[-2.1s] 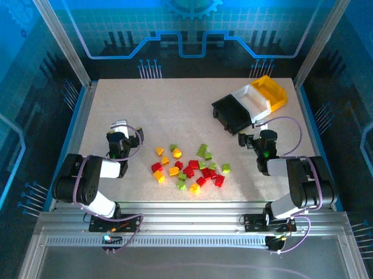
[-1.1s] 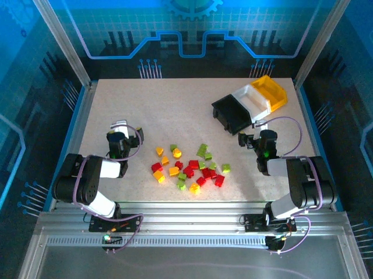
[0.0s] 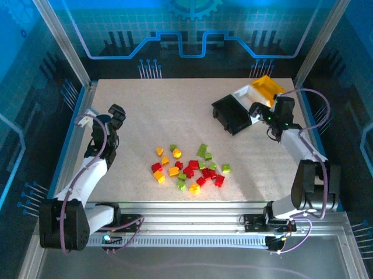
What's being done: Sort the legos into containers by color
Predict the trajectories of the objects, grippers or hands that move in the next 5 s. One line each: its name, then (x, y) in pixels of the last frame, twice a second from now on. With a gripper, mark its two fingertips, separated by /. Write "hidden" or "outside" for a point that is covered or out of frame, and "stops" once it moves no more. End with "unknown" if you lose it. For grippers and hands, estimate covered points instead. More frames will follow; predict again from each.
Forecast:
black bin: (232, 115) (223, 116) (214, 117) (211, 118) (211, 118) (204, 118) (188, 118) (167, 122) (161, 123) stops
white bin: (251, 103) (243, 107) (236, 110) (233, 111) (233, 111) (227, 112) (212, 115) (192, 119) (187, 121) stops
yellow bin: (269, 94) (263, 98) (258, 103) (256, 105) (256, 105) (250, 107) (237, 111) (217, 116) (213, 120) stops
robot's left gripper: (103, 124)/(114, 108) (123, 120)/(131, 107) (137, 130)/(146, 119) (171, 118)/(182, 112) (191, 118)/(201, 115) (193, 120)/(198, 118) (175, 119)/(177, 118) (154, 123)/(155, 122) (148, 123)/(150, 123) (142, 121)/(156, 118) (157, 122)/(173, 116)
robot's right gripper: (254, 108)/(271, 116) (216, 113)/(233, 115) (188, 118)/(204, 118) (200, 114)/(219, 116) (223, 124)/(242, 129) (231, 123)/(249, 129) (231, 123)/(250, 129) (230, 122)/(248, 128) (229, 122)/(247, 128) (229, 125)/(247, 131) (223, 150)/(238, 152)

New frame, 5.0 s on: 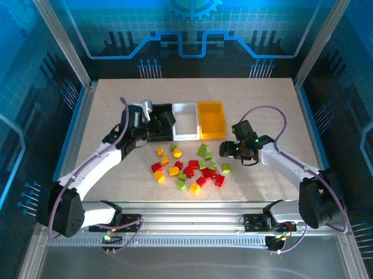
green lego brick: (226, 168) (226, 168) (226, 168) hidden hidden hidden (213, 120) (213, 120) (213, 120) hidden hidden
robot's left gripper: (158, 123)/(173, 117) (157, 150)/(170, 141) (156, 147)/(169, 138) (148, 153)/(163, 143) (143, 160)/(158, 149) stops
robot's right gripper: (223, 151)/(238, 153) (221, 170)/(233, 170) (224, 167)/(230, 167) (211, 120)/(216, 120) (207, 117)/(220, 118) (213, 150)/(230, 149) (212, 183)/(229, 180) (214, 183)/(226, 181) (224, 177)/(230, 176) (193, 128)/(199, 127) (178, 122)/(189, 121)

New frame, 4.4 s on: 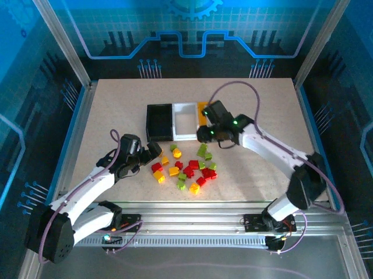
yellow lego brick: (159, 176) (159, 176) (159, 176) (159, 176) (161, 176) (160, 154) (160, 133) (159, 128) (157, 133) stops
robot's left gripper: (143, 161)/(158, 150) (142, 161)/(157, 150) (144, 161)/(158, 152) (153, 174)/(168, 169) (151, 177)/(165, 173) (155, 173)/(161, 172) (156, 124)/(161, 121) (154, 123)/(164, 117) (158, 123)/(176, 115) (145, 154)/(162, 146) (142, 160)/(159, 150)
robot's right gripper: (201, 136)/(207, 135) (180, 121)/(188, 121) (179, 122)/(192, 121) (190, 129)/(204, 128) (195, 129)/(209, 129) (197, 128)/(210, 128) (203, 136)/(216, 137) (209, 141)/(223, 142) (205, 153)/(218, 153) (204, 155)/(211, 155) (209, 137)/(215, 137)

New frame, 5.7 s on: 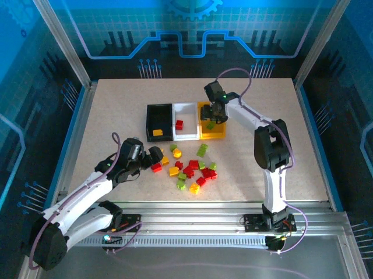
red lego brick: (213, 174) (213, 174) (213, 174) (213, 174) hidden hidden hidden (191, 121) (191, 121) hidden (191, 121)
red lego brick: (156, 167) (156, 167) (156, 167) (156, 167) (156, 167) (156, 167) (156, 167) (156, 167) (156, 167) (160, 153) (174, 130)
robot's left gripper: (142, 164)/(159, 154) (142, 162)/(159, 153) (143, 164)/(159, 155) (143, 166)/(160, 156) (143, 166)/(160, 156) (142, 167)/(159, 157) (141, 168)/(157, 157) (142, 169)/(157, 161) (149, 167)/(159, 163) (150, 160)/(158, 158) (177, 119)/(184, 117)
robot's right gripper: (205, 117)/(217, 117) (205, 131)/(220, 131) (211, 178)/(222, 175) (210, 175)/(217, 174) (219, 172)/(223, 172) (195, 133)/(200, 132) (186, 118)/(191, 117) (184, 119)/(195, 118) (188, 122)/(200, 122) (195, 124)/(208, 124) (210, 142)/(223, 143)

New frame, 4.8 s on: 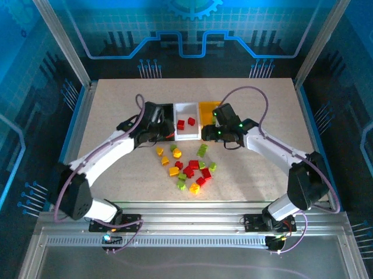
red lego brick: (169, 133) (181, 126) (189, 124) (189, 130) stops
yellow lego brick: (165, 160) (165, 160) (165, 160) (165, 160) hidden hidden hidden hidden hidden (160, 119) (160, 119)
robot's left gripper: (164, 131)/(171, 129) (181, 114)/(188, 113) (179, 116)/(193, 114) (169, 136)/(188, 133) (158, 163)/(172, 160) (158, 162)/(168, 160) (158, 158)/(164, 157) (158, 120)/(163, 118) (157, 122)/(172, 116) (157, 138)/(173, 130) (154, 153)/(170, 144)
robot's right gripper: (205, 134)/(218, 135) (214, 145)/(227, 145) (214, 145)/(228, 146) (213, 145)/(227, 146) (213, 145)/(227, 146) (213, 145)/(227, 146) (213, 145)/(227, 146) (214, 147)/(228, 148) (214, 150)/(228, 151) (209, 161)/(219, 163) (214, 164)/(218, 165)

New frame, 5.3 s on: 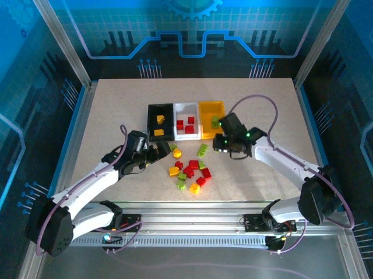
green lego brick: hidden (210, 123) (207, 127) (207, 129) stops
robot's left gripper: (152, 158)/(168, 149) (151, 165)/(167, 156) (151, 165)/(167, 157) (148, 156)/(166, 153) (150, 152)/(163, 150) (154, 149)/(160, 148) (155, 122)/(161, 120) (153, 124)/(168, 119) (156, 140)/(175, 135) (151, 150)/(170, 144) (149, 153)/(168, 147)
robot's right gripper: (217, 144)/(221, 145) (210, 120)/(214, 120) (206, 118)/(217, 118) (209, 133)/(221, 134) (211, 130)/(223, 131) (212, 128)/(224, 130) (213, 133)/(225, 134) (208, 145)/(220, 146) (199, 170)/(210, 168) (203, 174)/(211, 172) (213, 162)/(219, 161)

